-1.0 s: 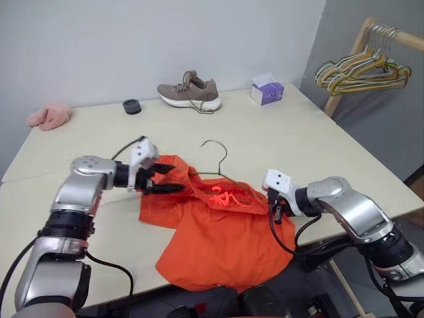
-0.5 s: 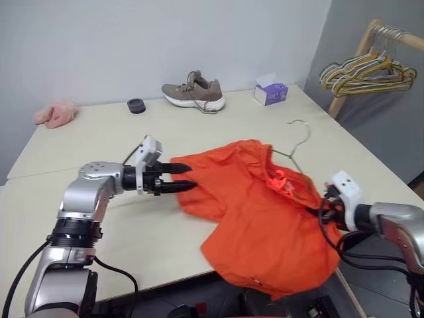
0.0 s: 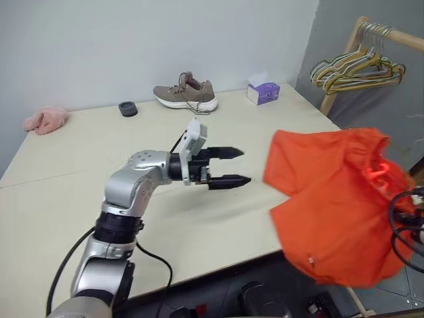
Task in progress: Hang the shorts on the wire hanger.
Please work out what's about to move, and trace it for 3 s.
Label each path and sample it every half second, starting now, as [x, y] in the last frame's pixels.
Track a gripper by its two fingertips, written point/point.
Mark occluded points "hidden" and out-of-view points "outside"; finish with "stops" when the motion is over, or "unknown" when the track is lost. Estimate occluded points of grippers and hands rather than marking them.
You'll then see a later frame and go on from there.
orange shorts: [342, 205] [409, 186] [411, 195] [413, 204] [413, 205] stops
left gripper: [244, 153]/[251, 180] [269, 142]/[281, 173] [282, 146]/[292, 181] [294, 150]/[303, 189] stops

